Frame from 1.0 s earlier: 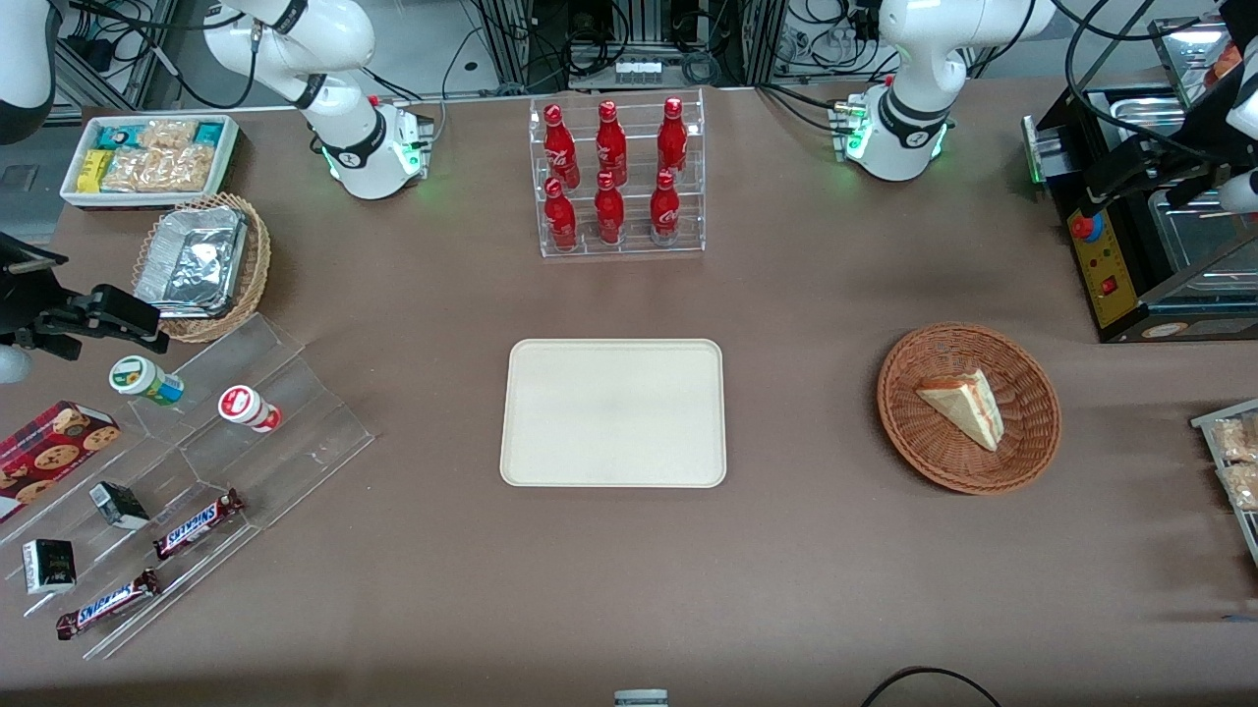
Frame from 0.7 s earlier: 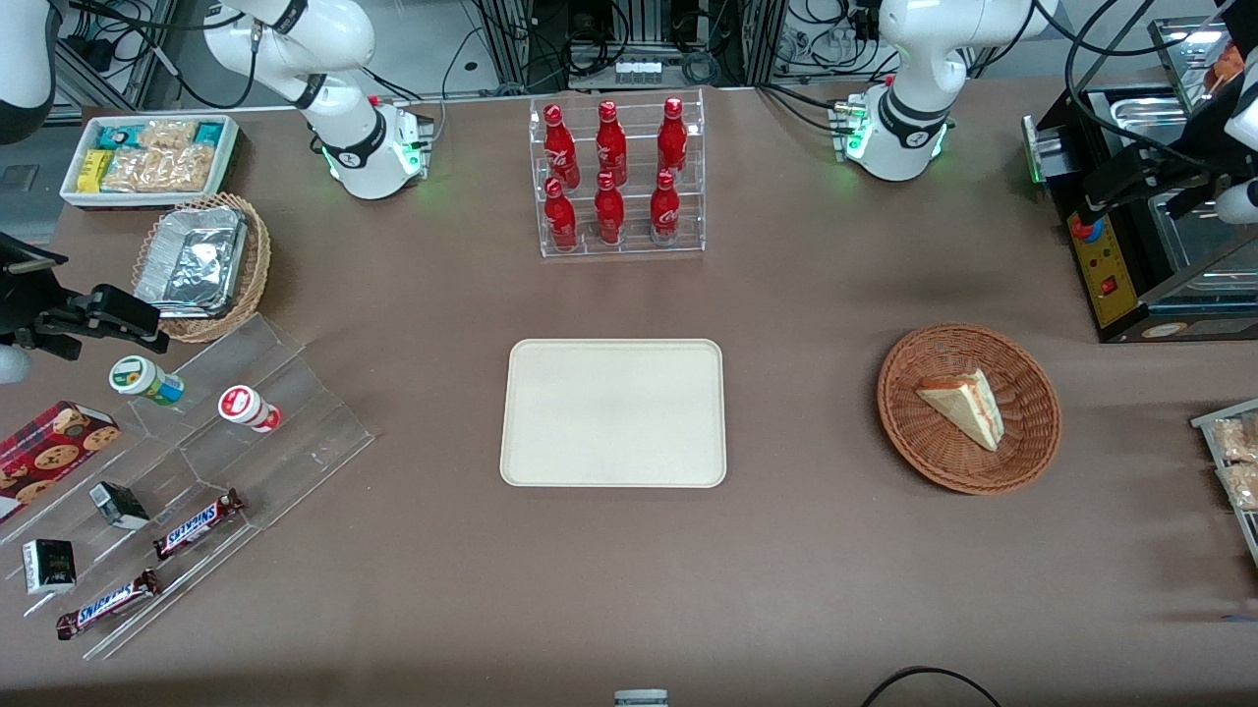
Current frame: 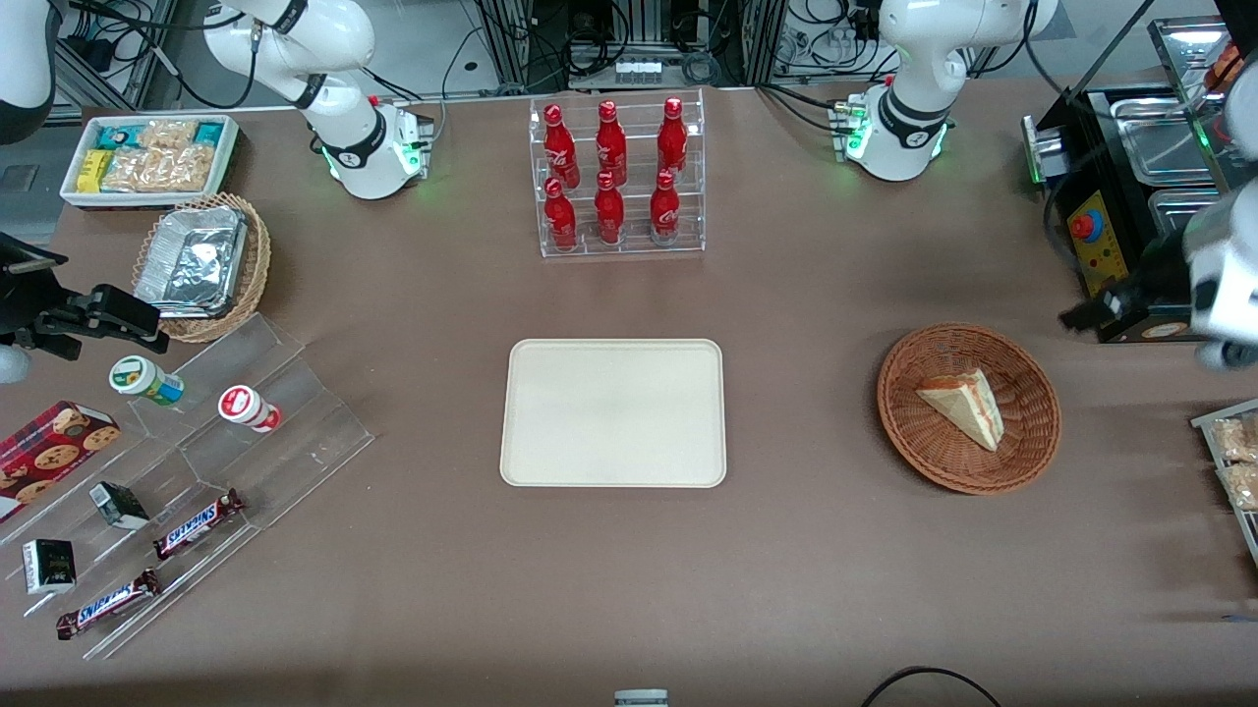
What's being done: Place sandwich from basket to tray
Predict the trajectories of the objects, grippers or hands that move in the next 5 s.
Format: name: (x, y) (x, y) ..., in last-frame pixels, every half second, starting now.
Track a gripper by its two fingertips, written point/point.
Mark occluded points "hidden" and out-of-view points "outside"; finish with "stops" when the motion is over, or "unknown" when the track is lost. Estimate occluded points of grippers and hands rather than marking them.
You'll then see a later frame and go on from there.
triangular sandwich: (965, 407) (965, 407) (965, 407) (965, 407) (965, 407) (963, 402) (959, 396) (956, 390) (883, 392) (783, 397) (724, 405)
gripper: (1065, 323)/(1125, 287) (1032, 405)/(1059, 354) (1003, 428)/(1018, 377) (977, 419)/(999, 373) (964, 406)/(987, 362) (960, 402)/(983, 360) (962, 398)/(970, 381) (952, 385)/(957, 377) (915, 348)/(922, 342) (769, 349)/(778, 345) (703, 375)/(711, 373)

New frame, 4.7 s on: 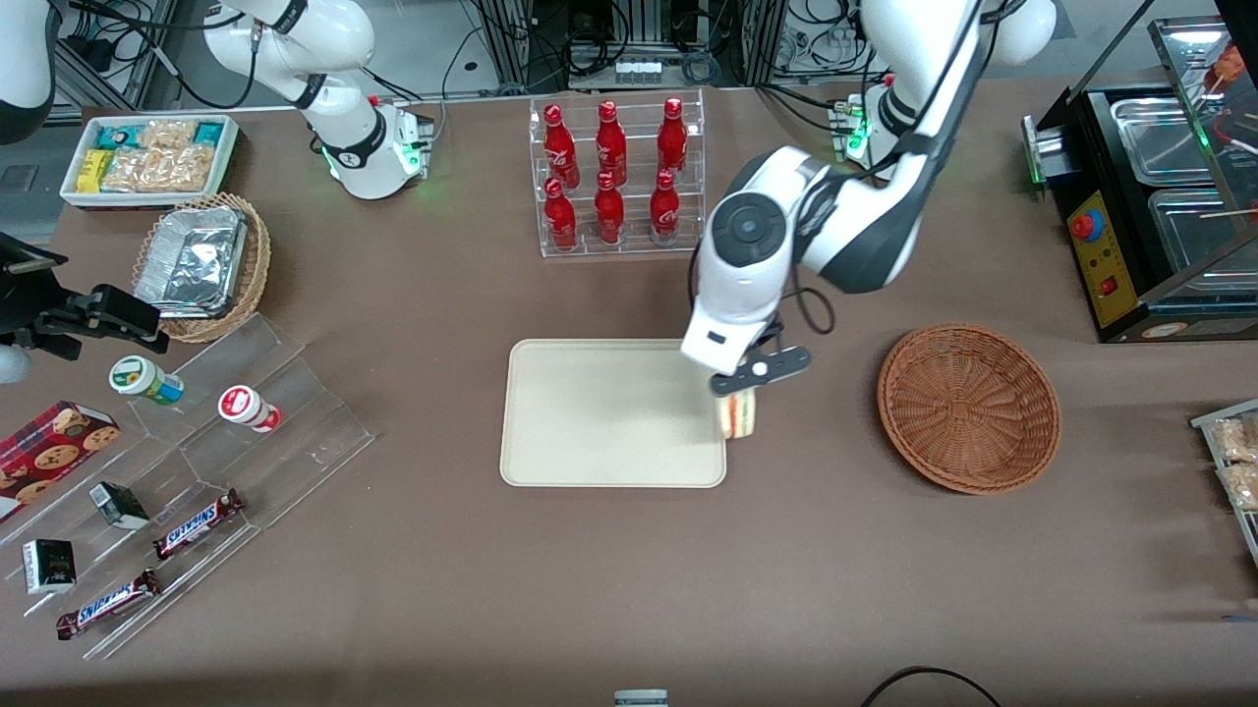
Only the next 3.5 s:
triangular sandwich: (737, 399) (712, 411) (688, 423) (670, 430) stops
gripper: (727, 359)/(736, 356) (690, 385)/(698, 383) (671, 400)/(679, 398) (655, 403)/(684, 397) (660, 409)/(715, 393) (781, 411)/(840, 380) (912, 340)/(980, 311) (1042, 275)/(1112, 255)

